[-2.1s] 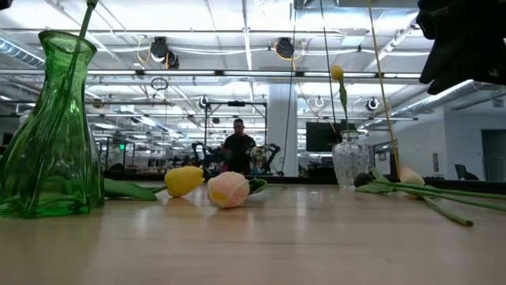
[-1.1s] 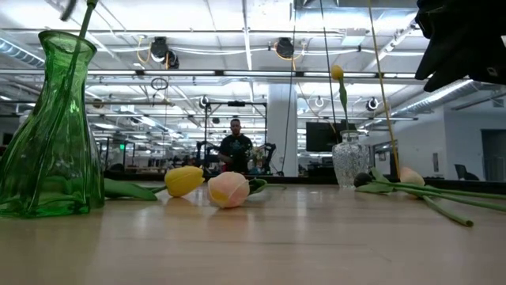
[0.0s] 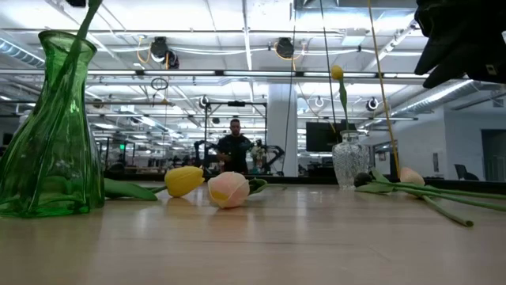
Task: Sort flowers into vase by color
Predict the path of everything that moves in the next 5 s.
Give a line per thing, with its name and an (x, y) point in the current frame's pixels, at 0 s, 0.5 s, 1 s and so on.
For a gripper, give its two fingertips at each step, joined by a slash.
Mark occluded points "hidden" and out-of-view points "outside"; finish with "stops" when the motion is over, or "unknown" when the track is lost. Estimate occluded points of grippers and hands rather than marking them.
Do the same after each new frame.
long green flower stem: (70, 57) (67, 76) (65, 79) (62, 81) (65, 86) stops
robot's left gripper: outside outside outside outside outside outside outside outside (88, 1)/outside (89, 42)/(85, 36) (84, 67)/(79, 60)
robot's right gripper: (418, 75)/(425, 86) (420, 76)/(427, 87) (417, 72)/(424, 83) (415, 71)/(423, 82) (416, 71)/(423, 82) (416, 71)/(423, 82) (416, 71)/(423, 82) (404, 69)/(411, 80) (356, 52)/(363, 62) (310, 34)/(316, 44) (298, 49)/(307, 55)

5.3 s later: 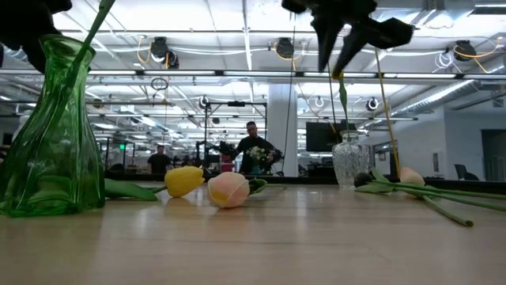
pink tulip: (403, 181) (403, 181) (403, 181) (403, 181) (402, 182) (401, 182) (399, 182) (387, 134) (374, 85) (375, 68) (376, 51)
dark flower with leafy stem: (403, 193) (403, 193) (403, 193) (403, 193) (403, 193) (403, 193) (403, 193) (395, 194) (387, 195) stops
long green flower stem: (443, 191) (443, 191) (443, 191) (443, 191) (442, 191) (442, 190) (441, 190) (425, 192) (410, 195) (408, 196) (406, 198)
robot's left gripper: (91, 70)/(87, 63) (107, 75)/(105, 70) (108, 75)/(107, 71) (113, 74)/(113, 70) (115, 76)/(117, 73) stops
robot's right gripper: (324, 75)/(336, 79) (398, 91)/(411, 89) (415, 161)/(431, 162) (411, 171)/(447, 174) (401, 179)/(438, 182) (402, 201)/(442, 203) (411, 199)/(420, 199) (385, 126)/(386, 126) (368, 69)/(368, 69) (371, 45)/(372, 45) (371, 48)/(371, 48)

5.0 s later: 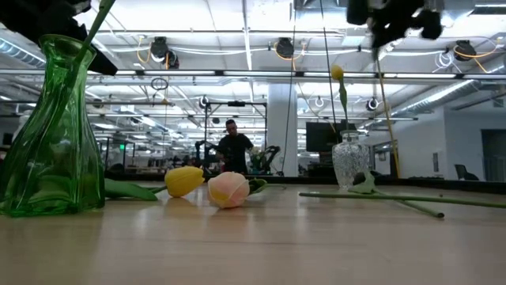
pink tulip: (376, 51) (338, 61) (343, 65) (343, 74) (345, 85) (347, 101) (349, 104) (350, 104) (348, 112) stops
robot's right gripper: (371, 48)/(371, 48) (334, 41)/(334, 41) (338, 52)/(338, 52) (338, 47)/(338, 47) (340, 62)/(340, 62) (344, 84)/(344, 84) (343, 86)/(346, 88) (347, 70)/(357, 76) (348, 81)/(359, 89) (365, 72)/(378, 80) (381, 90)/(399, 101)

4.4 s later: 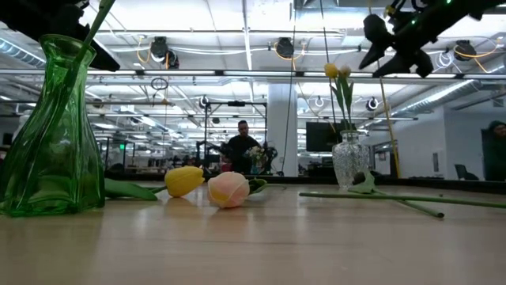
yellow tulip: (150, 187) (150, 187) (150, 187) (150, 187) (150, 187) (150, 187) (150, 187) (148, 186) (142, 176) (142, 132) (177, 75)
robot's left gripper: (119, 69)/(121, 67) (119, 68)/(121, 67) (119, 70)/(120, 68) (118, 73)/(120, 68) (123, 63)/(126, 46) (60, 108)/(51, 84) outside (24, 198)/(3, 201) (12, 191)/(11, 191) (82, 128)/(82, 128) (153, 94)/(153, 93)
robot's right gripper: (360, 69)/(373, 76) (388, 94)/(406, 104) (353, 85)/(372, 100) (360, 100)/(382, 115) (359, 100)/(380, 114) (361, 100)/(380, 114) (362, 99)/(382, 113) (362, 99)/(381, 113) (362, 99)/(381, 113) (362, 99)/(381, 113) (345, 86)/(362, 101)

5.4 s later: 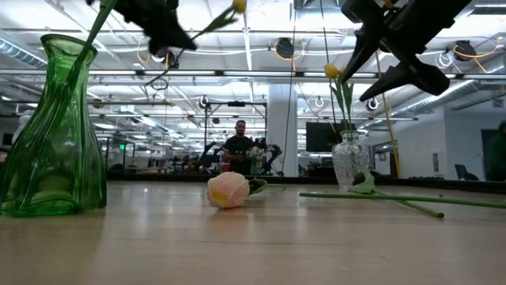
yellow tulip: (202, 32) (222, 12) (224, 15) (225, 13) (225, 13) (225, 14) (272, 26) (331, 40) (355, 55) (352, 72) (345, 95)
robot's left gripper: (195, 48)/(195, 48) (228, 18)/(228, 17) (233, 4)/(233, 3) outside outside (237, 1)/outside (222, 12)/(222, 1) (183, 4)/outside (181, 10)/(183, 1) (181, 12)/(183, 3) (180, 14)/(182, 6)
robot's right gripper: (341, 83)/(359, 99) (309, 45)/(321, 60) outside/(287, 7) outside outside outside (278, 0)/(278, 1) (351, 40)/(351, 40) (357, 56)/(358, 56) (348, 75)/(348, 75) (339, 102)/(340, 102)

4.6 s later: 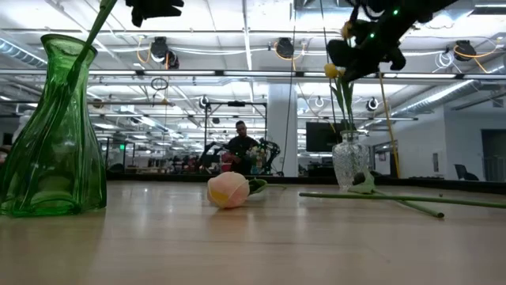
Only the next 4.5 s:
yellow tulip: (350, 77) (343, 100) (343, 109) stops
robot's left gripper: (181, 13)/(183, 4) (180, 14)/(182, 6) (180, 15)/(182, 6) (180, 15)/(182, 6) (178, 20)/(180, 11) (178, 21)/(180, 12) (174, 26)/(176, 16) (167, 34)/(168, 24) (158, 44)/(158, 34) (155, 47)/(156, 37)
robot's right gripper: (345, 81)/(346, 81) (340, 106)/(340, 106) (338, 115)/(341, 115) (333, 114)/(343, 113) (341, 82)/(353, 85) (341, 59)/(350, 68) (331, 72)/(335, 76) (355, 109)/(356, 109) (348, 128)/(349, 128) (366, 117)/(366, 117)

